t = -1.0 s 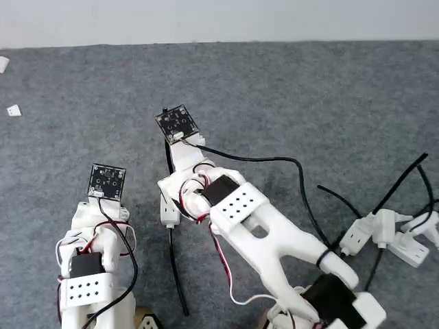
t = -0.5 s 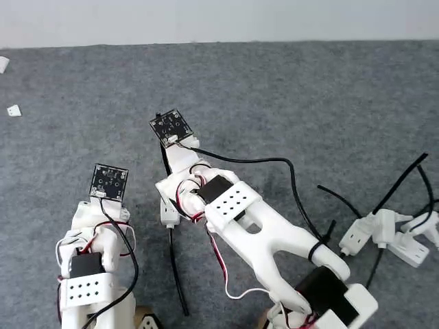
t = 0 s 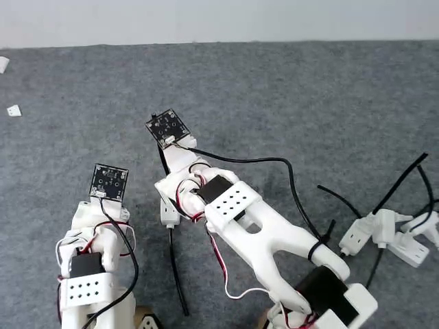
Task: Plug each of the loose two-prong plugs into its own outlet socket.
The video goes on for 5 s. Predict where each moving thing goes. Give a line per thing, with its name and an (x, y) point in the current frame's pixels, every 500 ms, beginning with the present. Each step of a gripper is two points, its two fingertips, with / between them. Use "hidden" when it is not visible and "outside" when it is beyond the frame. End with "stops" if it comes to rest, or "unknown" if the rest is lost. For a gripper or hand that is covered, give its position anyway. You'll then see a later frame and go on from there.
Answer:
white outlet socket with black cord: (170, 209) (171, 209) (172, 211) (174, 213) hidden hidden hidden (345, 186) (348, 200) (349, 207) (349, 210)
white plug with black cord: (171, 182) (172, 182) (173, 185) (174, 188) hidden hidden hidden (336, 172) (335, 196) (336, 198) (338, 199)
left gripper: (110, 202)/(119, 203) (110, 202)/(119, 203) (110, 202)/(119, 203) (105, 201)/(115, 202) (95, 199)/(106, 199) (94, 197)/(105, 197) (96, 195)/(107, 196) (98, 193)/(109, 194) (98, 193)/(109, 193) stops
right gripper: (166, 199)/(187, 187) (167, 199)/(185, 190) (168, 201)/(185, 193) (166, 205)/(182, 197) (157, 208)/(173, 201) (210, 201)/(226, 197) (278, 191)/(294, 191) (347, 182)/(363, 186) (351, 194)/(369, 199) (347, 200)/(368, 206) (322, 212)/(340, 211)

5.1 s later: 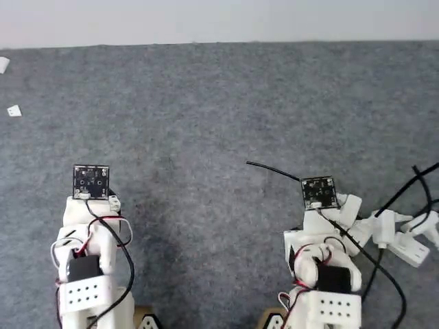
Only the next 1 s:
left gripper: (98, 189)/(110, 190) (102, 206)/(113, 207) (98, 217)/(108, 217)
right gripper: (317, 214)/(335, 212) (312, 222)/(324, 221) (312, 222)/(324, 221)

